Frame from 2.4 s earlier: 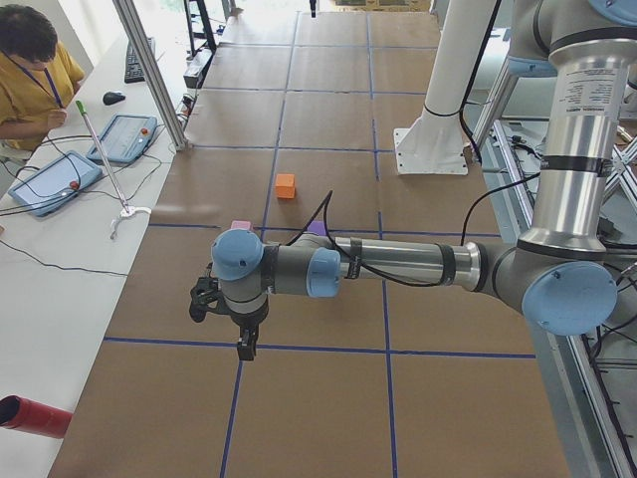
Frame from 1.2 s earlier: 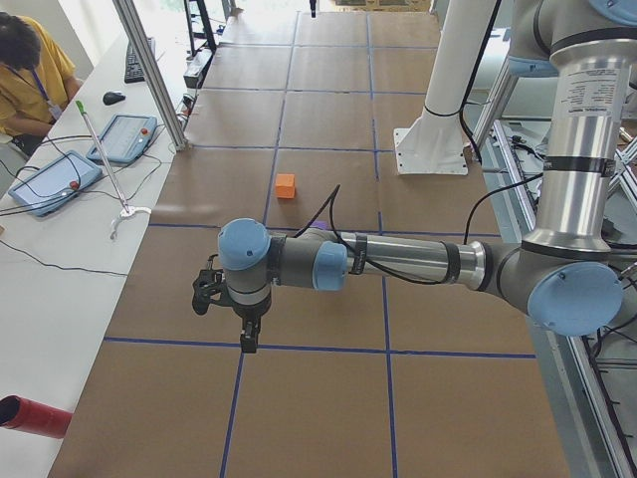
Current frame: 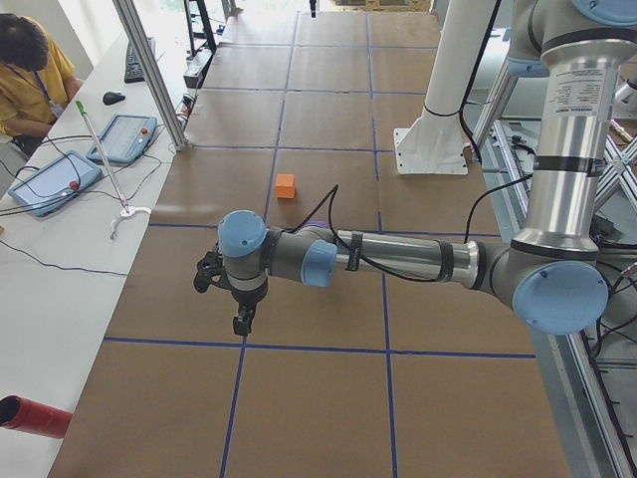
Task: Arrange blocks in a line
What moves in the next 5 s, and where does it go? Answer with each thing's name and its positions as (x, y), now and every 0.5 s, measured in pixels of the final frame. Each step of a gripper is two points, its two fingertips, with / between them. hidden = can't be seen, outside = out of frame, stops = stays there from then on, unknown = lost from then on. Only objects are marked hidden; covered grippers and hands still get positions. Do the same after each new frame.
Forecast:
orange block: (286, 186) hidden (286, 186) (286, 186) (286, 186) (286, 186) (286, 186) (284, 185) (281, 182) (278, 179) (273, 198)
left gripper: (241, 336)/(245, 326) (245, 254)/(249, 246) (270, 193)/(275, 186) (278, 184)/(283, 177) (282, 185)/(286, 177) (282, 188)/(287, 180) (282, 191)/(287, 182) (280, 191)/(285, 182) (278, 187)/(283, 179) (275, 184)/(280, 176) (269, 204)/(275, 195)

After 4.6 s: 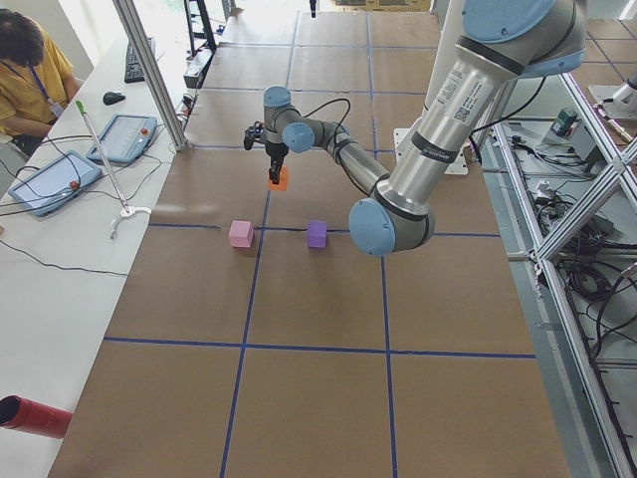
orange block: (278, 178) (272, 203) (269, 221) (273, 227) (275, 232) stops
left gripper: (275, 183)/(280, 175) (268, 208)/(274, 199) (265, 227)/(271, 217) (268, 233)/(275, 224) (270, 238)/(277, 228) (271, 239)/(278, 229) (272, 240)/(279, 229) (272, 241)/(279, 229) (272, 241)/(278, 228) (270, 235)/(277, 223) (269, 228)/(275, 219)

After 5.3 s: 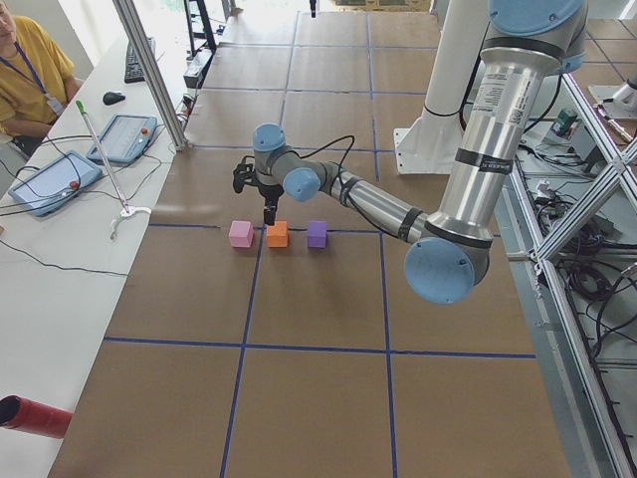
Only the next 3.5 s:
left gripper: (269, 225)/(274, 216) (246, 272)/(251, 263) (223, 319)/(227, 310) (209, 353)/(213, 343) (217, 356)/(221, 346) (225, 359)/(229, 349) (234, 363)/(237, 352) (243, 366)/(245, 355)

